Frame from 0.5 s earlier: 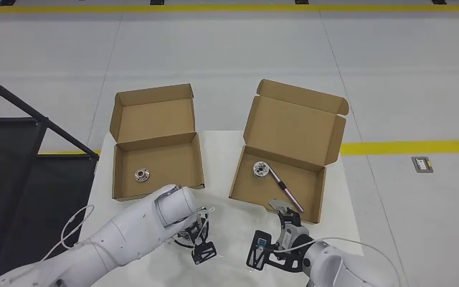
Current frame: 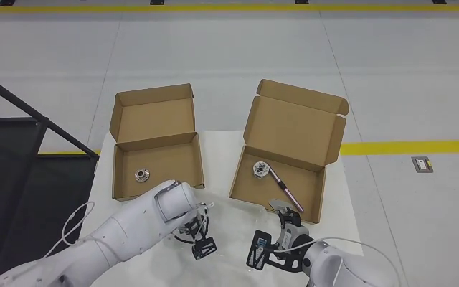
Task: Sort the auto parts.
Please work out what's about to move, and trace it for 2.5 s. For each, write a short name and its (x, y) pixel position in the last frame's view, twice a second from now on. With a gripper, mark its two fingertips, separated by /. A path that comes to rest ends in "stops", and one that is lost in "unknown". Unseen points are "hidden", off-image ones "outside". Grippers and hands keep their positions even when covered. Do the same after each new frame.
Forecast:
robot's left gripper: (199, 230)/(197, 231) (208, 210)/(205, 212) (182, 178)/(181, 181) (178, 177)/(177, 179) (175, 175)/(174, 177) (175, 161)/(171, 179)

